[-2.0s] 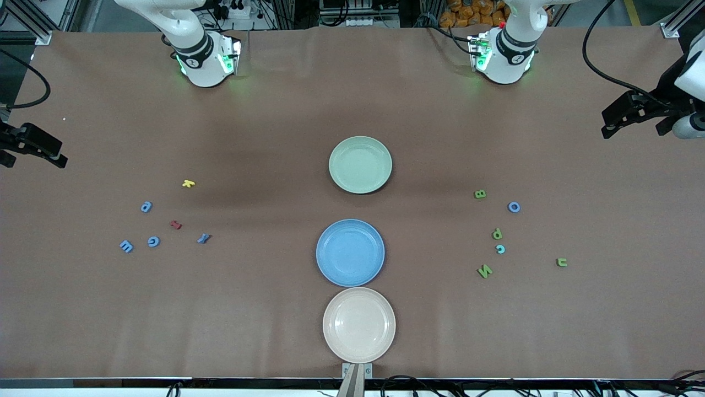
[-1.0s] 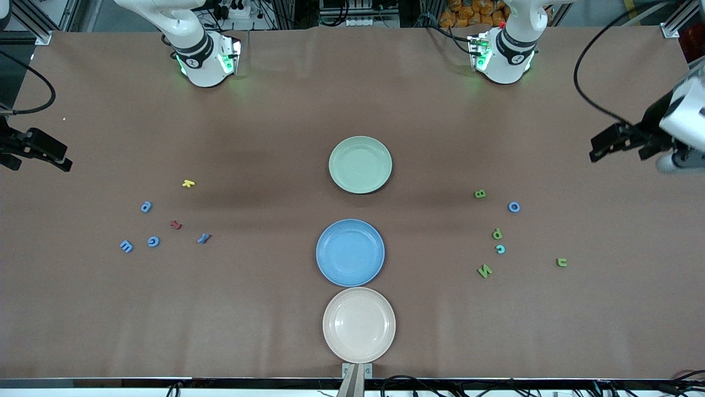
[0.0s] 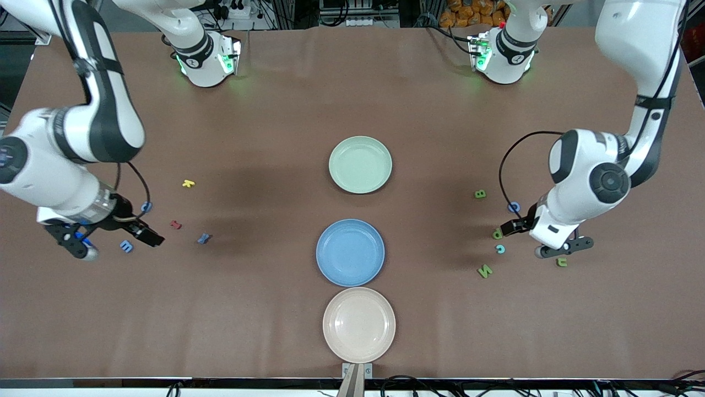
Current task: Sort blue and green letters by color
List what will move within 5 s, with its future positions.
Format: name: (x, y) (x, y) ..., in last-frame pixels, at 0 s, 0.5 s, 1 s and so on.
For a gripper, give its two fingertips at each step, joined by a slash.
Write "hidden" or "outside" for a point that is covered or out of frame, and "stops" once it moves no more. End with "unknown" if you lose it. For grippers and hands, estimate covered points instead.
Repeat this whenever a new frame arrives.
blue letter X: (204, 238) (204, 238) (204, 238) (207, 240) (211, 241) (236, 243) (281, 239) (315, 246) (339, 261) (351, 268) (351, 268)
green letter P: (497, 234) (497, 234) (497, 234) hidden hidden hidden (489, 236) hidden hidden (371, 167) hidden
robot's left gripper: (508, 233)/(538, 226) (493, 241)/(520, 233) (490, 240)/(515, 232) (484, 238)/(506, 230) (485, 237)/(505, 231) (486, 238)/(502, 232) (490, 239)/(497, 236) (481, 233)/(489, 230) (437, 207)/(445, 204) (397, 182)/(406, 179) (362, 152)/(370, 149)
robot's right gripper: (135, 221)/(159, 240) (176, 225)/(195, 244) (190, 230)/(208, 249) (199, 235)/(207, 244) (206, 240)/(208, 241) (235, 245)/(237, 247) (276, 241)/(279, 243) (323, 251)/(326, 252) (336, 252)/(347, 254) (322, 247)/(349, 252) (276, 265)/(301, 274)

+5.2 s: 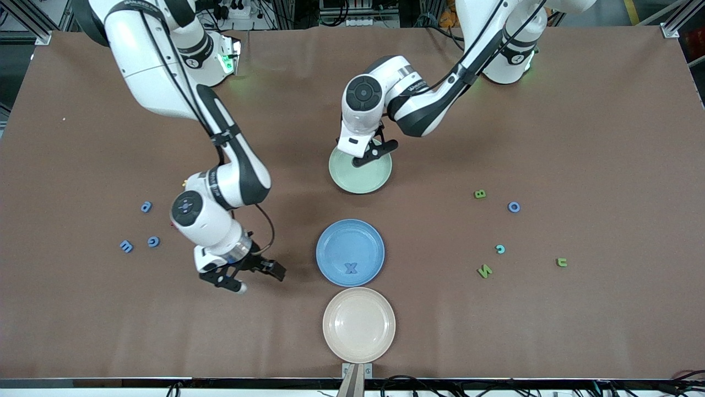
blue letter E: (126, 246) hidden (126, 246) (127, 246) (128, 246) (128, 246) (128, 246) (128, 246) (130, 248) (153, 251) (196, 253)
robot's left gripper: (355, 144)/(362, 141) (354, 152)/(364, 147) (368, 179)/(395, 167) (440, 194)/(464, 186) (472, 198)/(495, 192) (475, 197)/(497, 192) (475, 197)/(495, 193) (473, 197)/(490, 193) (476, 199)/(486, 197) (456, 194)/(466, 191) (404, 175)/(414, 171)
robot's right gripper: (254, 270)/(280, 278) (191, 262)/(218, 268) (130, 252)/(155, 263) (103, 232)/(123, 249) (112, 232)/(128, 252) (115, 234)/(131, 254) (118, 238)/(131, 254) (122, 242)/(132, 255) (125, 247)/(131, 255) (136, 253)/(143, 261) (176, 264)/(186, 270)

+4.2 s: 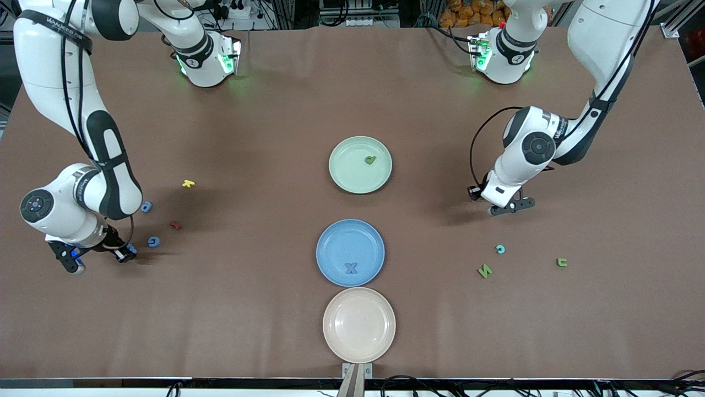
blue letter E: (131, 249) (174, 252) (217, 255) (265, 251) (317, 241) (342, 238) (349, 244) (355, 249) (360, 255) stops
green letter B: (476, 194) hidden hidden hidden hidden (356, 171) stops
robot's left gripper: (474, 199)/(484, 196) (433, 187)/(444, 183) (378, 163)/(388, 158) (357, 160)/(367, 155) (351, 174)/(372, 164) (388, 206)/(417, 197) (455, 225)/(485, 222) (504, 238)/(534, 235) (529, 259)/(559, 254) (542, 259)/(571, 253) (544, 263)/(573, 259)
robot's right gripper: (126, 248)/(133, 256) (149, 260)/(157, 268) (201, 262)/(211, 267) (260, 256)/(272, 258) (307, 255)/(320, 254) (332, 253)/(345, 252) (332, 248)/(357, 247) (297, 252)/(325, 253) (217, 252)/(245, 253) (145, 248)/(170, 256) (133, 230)/(147, 254)

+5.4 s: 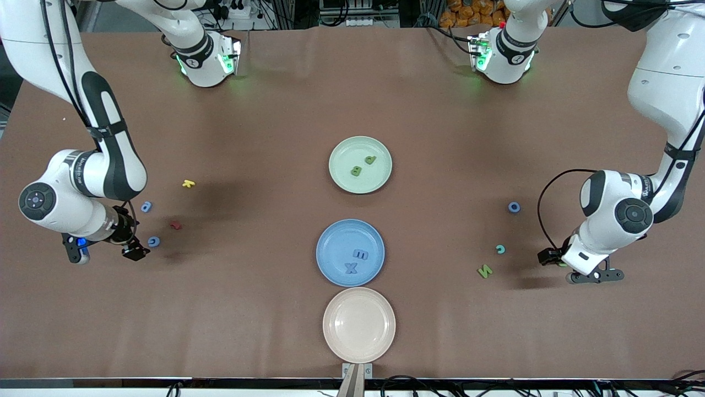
blue letter G: (153, 241) (153, 241) (154, 242) (155, 245) (159, 246) (165, 250) (184, 258) (237, 258) (296, 251) (327, 244) (351, 241)
green letter U: (562, 262) (562, 262) (562, 262) (562, 262) (562, 262) (560, 262) (560, 261) (540, 253) (517, 243) hidden hidden
robot's left gripper: (545, 264)/(574, 261) (551, 266)/(580, 266) (555, 266)/(575, 267) (559, 265)/(576, 267) (559, 265)/(576, 267) (557, 265)/(572, 267) (559, 266)/(569, 267) (547, 265)/(556, 267) (499, 239)/(508, 238) (430, 200)/(439, 197) (375, 166)/(383, 163)
robot's right gripper: (136, 225)/(146, 251) (139, 233)/(146, 259) (148, 234)/(154, 258) (152, 241)/(154, 252) (154, 242)/(157, 252) (161, 246)/(165, 255) (174, 256)/(179, 264) (228, 263)/(236, 270) (300, 254)/(309, 258) (340, 246)/(350, 248) (328, 241)/(354, 246)

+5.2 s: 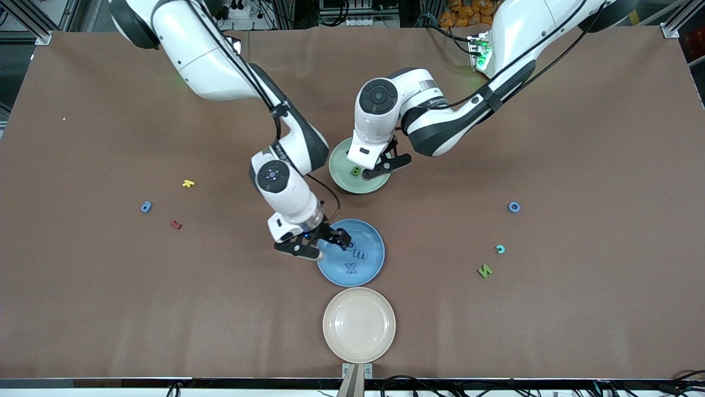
blue lowercase letter g: (146, 206) (146, 206) hidden (146, 206) (146, 206) (146, 206) (146, 206) (147, 206) (153, 212) (186, 224) (230, 238)
robot's left gripper: (366, 161)/(374, 158) (351, 160)/(366, 154) (368, 198)/(396, 185) (415, 240)/(446, 235) (442, 253)/(472, 265) (470, 257)/(497, 277) (474, 261)/(497, 284) (475, 264)/(496, 286) (476, 265)/(496, 286) (482, 274)/(490, 284) (480, 276)/(488, 284)
robot's right gripper: (316, 242)/(344, 248) (249, 251)/(276, 259) (185, 237)/(214, 242) (133, 215)/(161, 224) (118, 204)/(143, 216) (126, 200)/(149, 211) (138, 204)/(157, 213) (142, 208)/(149, 211) (150, 211)/(157, 214) (171, 226)/(178, 229) (225, 242)/(232, 245)

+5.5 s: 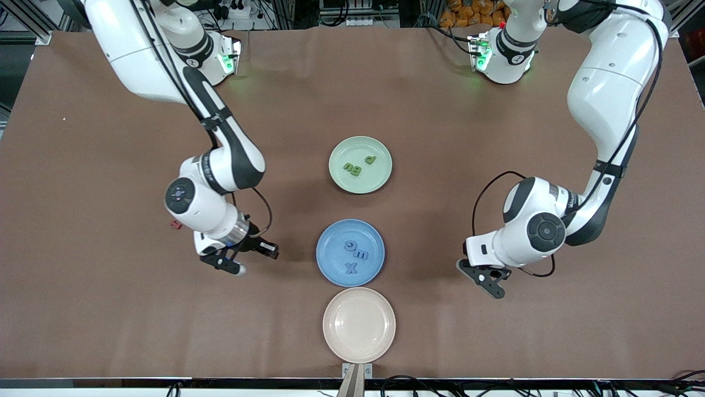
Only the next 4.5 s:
blue lowercase letter g: (271, 250) (316, 246) (325, 245) (333, 245) stops
robot's left gripper: (469, 261)/(479, 268) (457, 240)/(467, 246) (451, 217)/(462, 220) (426, 198)/(437, 200) (379, 168)/(390, 169) (361, 152)/(371, 152) (352, 160)/(376, 160) (373, 184)/(407, 182) (437, 186)/(477, 179) (517, 169)/(563, 167)
robot's right gripper: (270, 253)/(277, 256) (314, 250)/(321, 252) (332, 249)/(344, 252) (322, 245)/(347, 252) (280, 252)/(306, 259) (218, 252)/(244, 257) (141, 251)/(169, 254) (90, 240)/(127, 239) (35, 211)/(83, 211) (10, 162)/(60, 163)

